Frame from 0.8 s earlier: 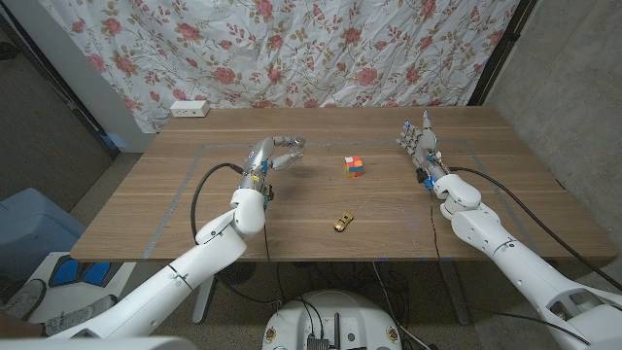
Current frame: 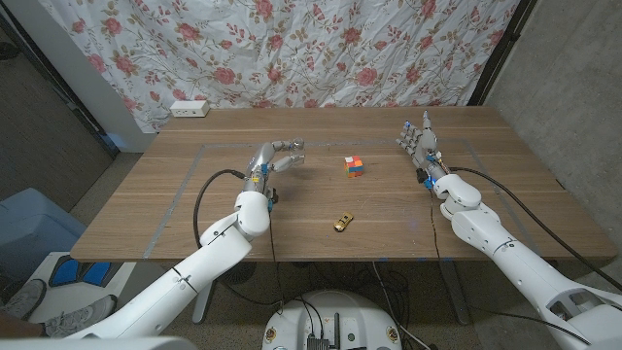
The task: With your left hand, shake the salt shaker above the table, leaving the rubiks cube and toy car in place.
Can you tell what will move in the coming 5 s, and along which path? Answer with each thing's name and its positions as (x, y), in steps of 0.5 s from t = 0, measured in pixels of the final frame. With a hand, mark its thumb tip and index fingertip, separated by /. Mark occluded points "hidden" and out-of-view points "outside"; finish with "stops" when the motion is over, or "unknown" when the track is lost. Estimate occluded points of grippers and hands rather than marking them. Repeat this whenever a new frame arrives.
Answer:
clear glass salt shaker: (297, 152) (299, 158) (300, 165) (300, 170) (299, 173) stops
left robot hand: (295, 146)/(303, 144) (297, 152)/(305, 149) (296, 158)/(304, 156) (296, 163)/(304, 160) (294, 166)/(302, 164) (293, 168)/(301, 166) (292, 168)/(299, 166) (290, 165)/(299, 168) (287, 159)/(300, 170) (286, 152)/(299, 166) (281, 144)/(293, 154)

